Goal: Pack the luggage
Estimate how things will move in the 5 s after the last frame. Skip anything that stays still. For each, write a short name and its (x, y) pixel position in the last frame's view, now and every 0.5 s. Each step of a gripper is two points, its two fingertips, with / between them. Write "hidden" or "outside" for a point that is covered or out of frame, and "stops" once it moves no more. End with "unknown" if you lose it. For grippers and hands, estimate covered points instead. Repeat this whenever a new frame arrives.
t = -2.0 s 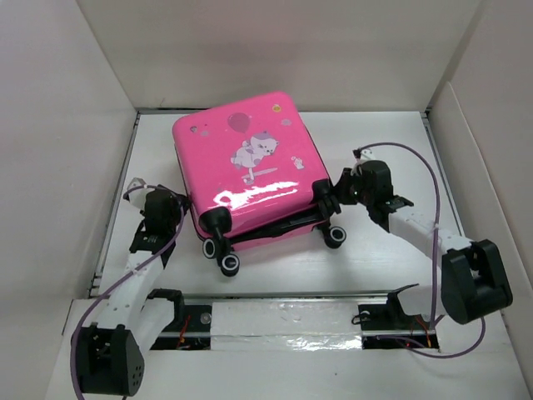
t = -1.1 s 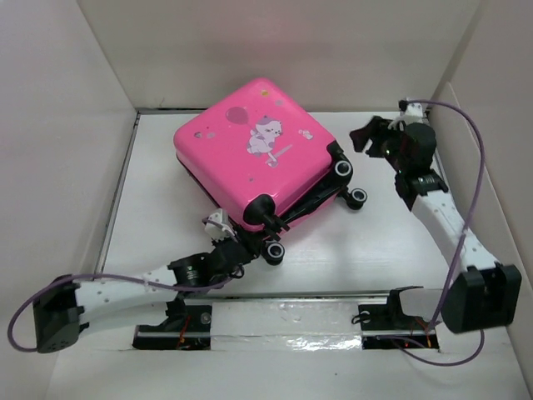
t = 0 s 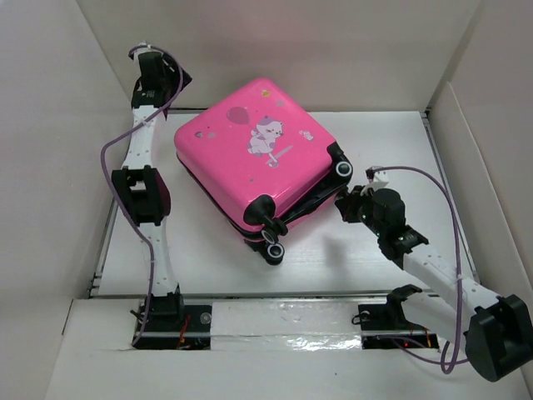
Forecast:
pink hard-shell suitcase: (259, 163) (260, 164) (262, 167) (273, 180) (293, 185) (298, 182) (303, 180) (302, 180) (293, 184) (305, 193) (295, 197)
robot's left gripper: (175, 88)/(189, 76) (200, 115)/(213, 106) (189, 139)/(200, 128) (186, 191)/(195, 181) (242, 245)/(258, 241) (213, 189)/(231, 179) (201, 112)/(217, 98) (223, 152)/(239, 141) (208, 183)/(222, 170) (210, 215)/(229, 204) (196, 149)/(212, 128)
robot's right gripper: (337, 200)/(337, 200) (338, 213)/(338, 213) (341, 188)/(341, 188) (342, 159)/(343, 159) (309, 117)/(329, 114) (359, 119)/(360, 119) (390, 193)/(390, 193) (374, 196)/(374, 196) (363, 173)/(363, 173) (356, 155)/(358, 155) (341, 160)/(362, 161)

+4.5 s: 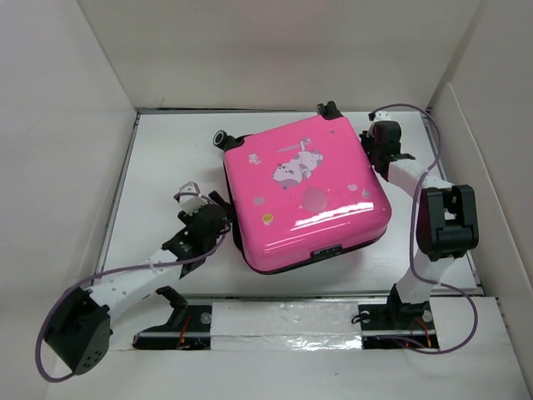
pink hard-shell suitcase: (305, 193) (295, 197) (284, 202) (280, 203) (277, 204) (274, 204) (272, 202) (270, 200) (266, 199) (258, 200) (252, 198)
robot's left gripper: (210, 215)/(229, 204) (196, 149)/(213, 128) (203, 156)/(220, 135) (202, 144)/(219, 124) (203, 138)/(212, 127) (201, 137)/(210, 127) (195, 138)/(206, 128) (204, 132)/(209, 120) (194, 89)/(200, 77) (190, 125)/(198, 114) (189, 115)/(198, 105)
robot's right gripper: (356, 155)/(358, 155) (341, 160)/(362, 161) (346, 159)/(370, 161) (345, 174)/(368, 176) (341, 181)/(364, 182) (340, 182)/(364, 182) (338, 182)/(361, 183) (333, 186)/(356, 186) (327, 183)/(350, 183) (330, 188)/(350, 187) (325, 195)/(341, 193)

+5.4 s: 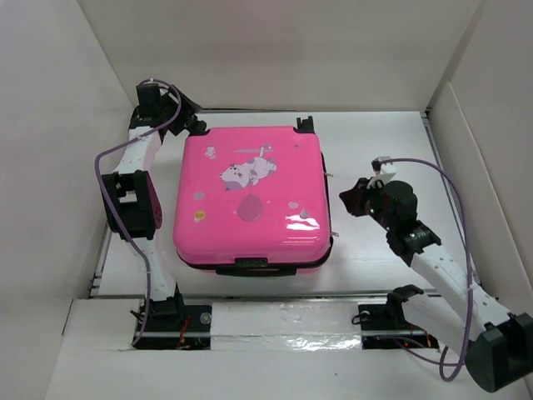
pink hard-shell suitcase: (252, 200) (252, 200) (252, 200) (252, 199) (252, 196) (257, 179) (263, 174) stops
robot's left gripper: (189, 122)/(200, 108) (153, 87)/(160, 79) (159, 65)/(161, 64) (147, 63)/(149, 62) (148, 60)/(149, 59) (157, 61)/(159, 60) (172, 110)/(174, 109) (206, 118)/(207, 118) (315, 211)/(317, 213) (256, 245)/(270, 244) (254, 245)/(268, 243)
robot's right gripper: (339, 193)/(342, 193) (315, 213)/(315, 213) (232, 265)/(232, 265) (204, 284)/(204, 284) (206, 262)/(206, 262) (199, 225)/(199, 225) (206, 229)/(219, 211) (318, 177)/(318, 177) (349, 189)/(349, 189) (333, 208)/(343, 203) (330, 211)/(337, 208)

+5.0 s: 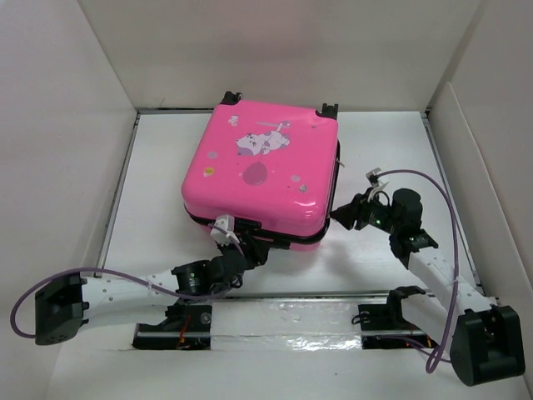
pink hard-shell suitcase: (263, 174) (263, 174) (266, 172) (266, 171) (265, 170) (265, 164) (260, 156) (264, 162) stops
robot's left gripper: (253, 244)/(267, 242) (254, 242)/(267, 240) (263, 246)/(275, 245) (258, 243)/(266, 244) (297, 240)/(307, 242) (297, 234)/(307, 236) (296, 232)/(307, 234) (240, 219)/(253, 216) (235, 219)/(243, 216) (221, 228)/(236, 221) (231, 221)/(239, 218)
robot's right gripper: (330, 212)/(337, 208) (328, 212)/(333, 210) (332, 215)/(335, 214) (334, 214)/(334, 214) (330, 221)/(330, 221) (325, 233)/(325, 233) (306, 228)/(306, 228) (312, 234)/(312, 234) (311, 236)/(311, 236) (309, 237)/(309, 237) (306, 236)/(306, 236)

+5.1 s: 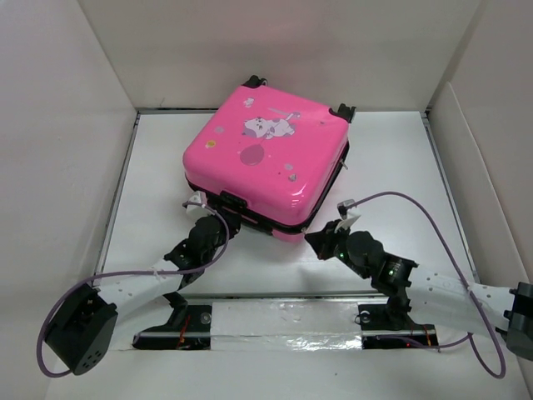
pink hard-shell suitcase: (267, 159) (274, 159) (282, 160) (297, 164) (303, 165) (305, 167) (305, 167) (305, 167) (303, 167) (299, 170) (295, 174)
robot's left gripper: (234, 219)/(239, 217) (230, 214)/(235, 211) (231, 212)/(234, 210) (255, 221)/(258, 220) (266, 223)/(268, 222) (268, 243)/(286, 244) (217, 174)/(231, 165) (199, 123)/(211, 108) (212, 156)/(225, 142) (208, 189)/(221, 177) (222, 223)/(238, 215)
robot's right gripper: (304, 237)/(304, 237) (277, 242)/(277, 242) (271, 243)/(271, 243) (284, 244)/(284, 244) (267, 224)/(267, 224) (291, 239)/(291, 239) (330, 202)/(330, 202) (409, 185)/(409, 185) (373, 185)/(373, 185) (366, 167)/(366, 167) (344, 138)/(355, 139)

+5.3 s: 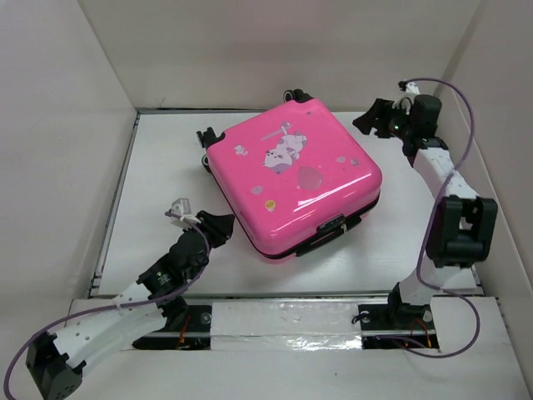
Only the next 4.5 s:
pink hard-shell suitcase: (292, 177) (292, 177) (292, 177) (292, 177) (291, 176) (292, 176) (303, 170) (313, 166) (317, 170) (317, 171)
robot's left gripper: (226, 218)/(232, 215) (233, 233)/(235, 233) (245, 240)/(247, 240) (248, 241)/(250, 241) (248, 241)/(250, 241) (253, 242)/(255, 242) (272, 238)/(274, 239) (258, 224)/(272, 225) (212, 152)/(235, 137) (217, 144)/(240, 127)
robot's right gripper: (355, 121)/(371, 123) (360, 195)/(360, 195) (349, 226)/(355, 224) (341, 227)/(348, 224) (335, 227)/(338, 225) (329, 232)/(329, 232) (293, 260)/(293, 260) (284, 245)/(284, 245) (292, 254)/(292, 254) (293, 258)/(293, 258)

